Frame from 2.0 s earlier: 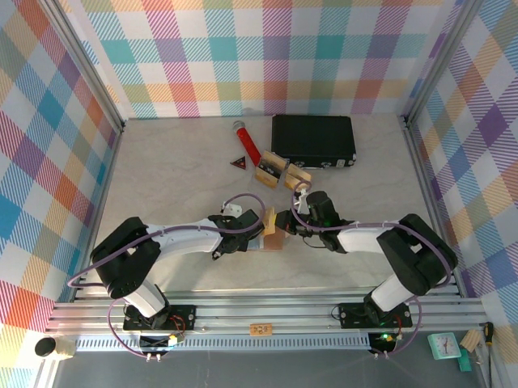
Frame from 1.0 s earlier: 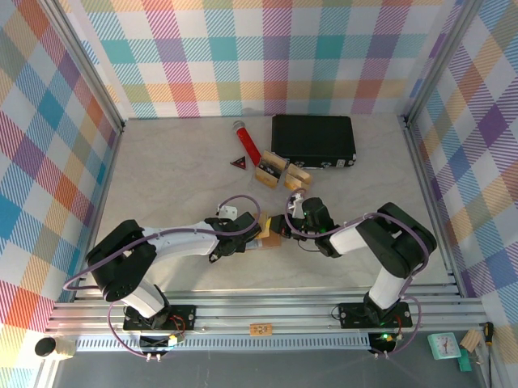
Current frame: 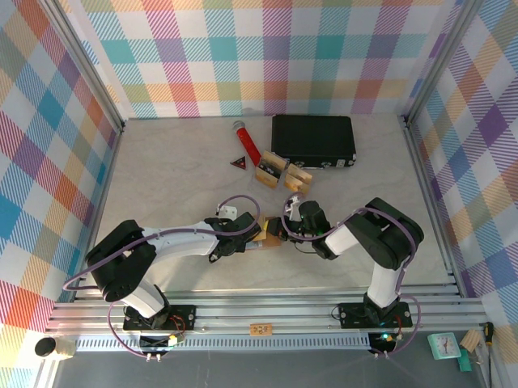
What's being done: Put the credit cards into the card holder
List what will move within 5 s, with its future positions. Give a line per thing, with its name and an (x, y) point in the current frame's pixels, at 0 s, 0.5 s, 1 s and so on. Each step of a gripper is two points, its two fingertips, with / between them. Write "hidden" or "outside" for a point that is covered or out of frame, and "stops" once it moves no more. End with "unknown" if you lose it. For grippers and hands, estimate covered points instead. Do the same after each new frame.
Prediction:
robot's left gripper: (206, 234)/(235, 238) (206, 234)/(234, 238) (205, 234)/(234, 238) (205, 234)/(233, 238) (205, 234)/(233, 238) (205, 234)/(233, 238) (200, 229)/(229, 230) (194, 235)/(223, 236) stops
robot's right gripper: (264, 226)/(264, 227) (265, 230)/(266, 230) (265, 233)/(265, 233) (262, 232)/(263, 232) (262, 232)/(262, 233) (257, 230)/(261, 232) (256, 226)/(267, 230) (261, 216)/(274, 218) (270, 224)/(271, 224) (265, 226)/(266, 226) (256, 228)/(257, 228)

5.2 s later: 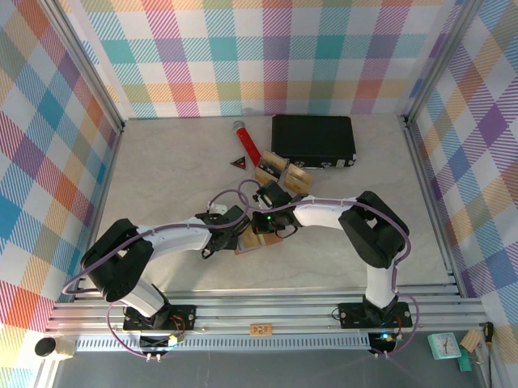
gold credit card: (250, 236) (249, 237) (248, 238) (248, 238) (248, 238) (246, 238) (244, 239) (243, 239) (242, 239) stops
robot's left gripper: (197, 234)/(225, 237) (194, 233)/(223, 234) (193, 237)/(222, 238) (195, 236)/(223, 239) (195, 236)/(223, 239) (195, 236)/(223, 239) (195, 236)/(223, 239) (192, 230)/(222, 230) (193, 228)/(223, 226) (208, 233)/(236, 231) (217, 235)/(244, 233)
robot's right gripper: (253, 229)/(254, 229) (252, 224)/(253, 224) (258, 228)/(258, 228) (258, 231)/(259, 231) (256, 231)/(256, 231) (253, 233)/(253, 233) (251, 233)/(252, 233) (249, 226)/(260, 224) (276, 220)/(290, 220) (280, 223)/(284, 223) (284, 228)/(284, 228)

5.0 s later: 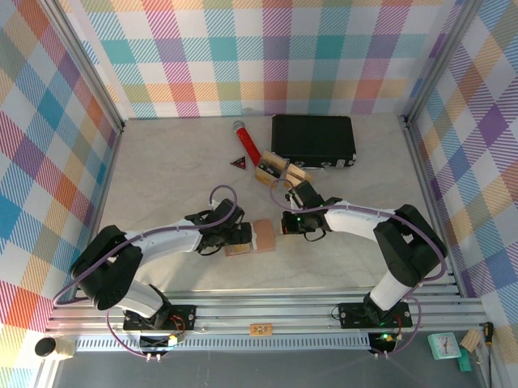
brown leather card holder: (250, 238) (249, 238) (250, 236) (253, 234) (260, 234) stops
robot's left gripper: (217, 235)/(244, 233) (219, 235)/(247, 233) (222, 233)/(249, 231) (234, 222)/(262, 221) (251, 227)/(278, 224) (251, 229)/(277, 224) (233, 214)/(260, 207) (203, 204)/(230, 193) (203, 210)/(230, 203) (217, 220)/(245, 219) (221, 223)/(248, 223)
robot's right gripper: (284, 228)/(284, 228) (283, 228)/(283, 228) (281, 228)/(282, 228) (280, 228)/(280, 228) (283, 228)/(288, 229) (288, 228)/(299, 229) (283, 229)/(286, 229) (245, 237)/(246, 237) (262, 236)/(262, 236) stops

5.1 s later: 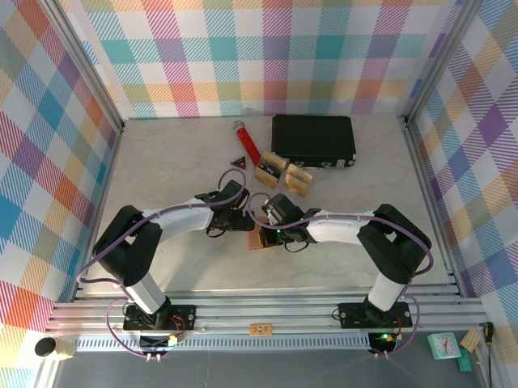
robot's right gripper: (261, 239)/(262, 239) (273, 220)/(279, 220) (276, 223)/(283, 223) (278, 225)/(281, 225) (278, 225)/(281, 225) (277, 224)/(280, 224) (277, 225)/(280, 224) (274, 225)/(275, 225) (264, 227)/(265, 227) (260, 229)/(260, 229) (259, 230)/(259, 230)

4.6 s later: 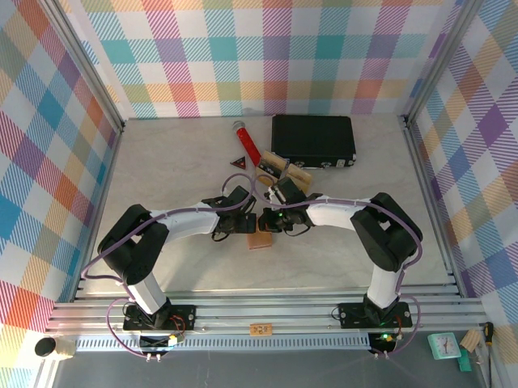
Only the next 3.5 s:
robot's left gripper: (221, 223)/(248, 224) (221, 223)/(248, 224) (221, 223)/(248, 223) (206, 194)/(234, 190) (179, 179)/(208, 173) (141, 178)/(173, 172) (150, 198)/(179, 193) (165, 192)/(192, 191)
robot's right gripper: (259, 229)/(260, 229) (259, 230)/(260, 230) (258, 229)/(264, 230) (273, 202)/(296, 206) (335, 193)/(364, 202) (372, 178)/(402, 192) (363, 188)/(392, 196) (347, 187)/(375, 190)

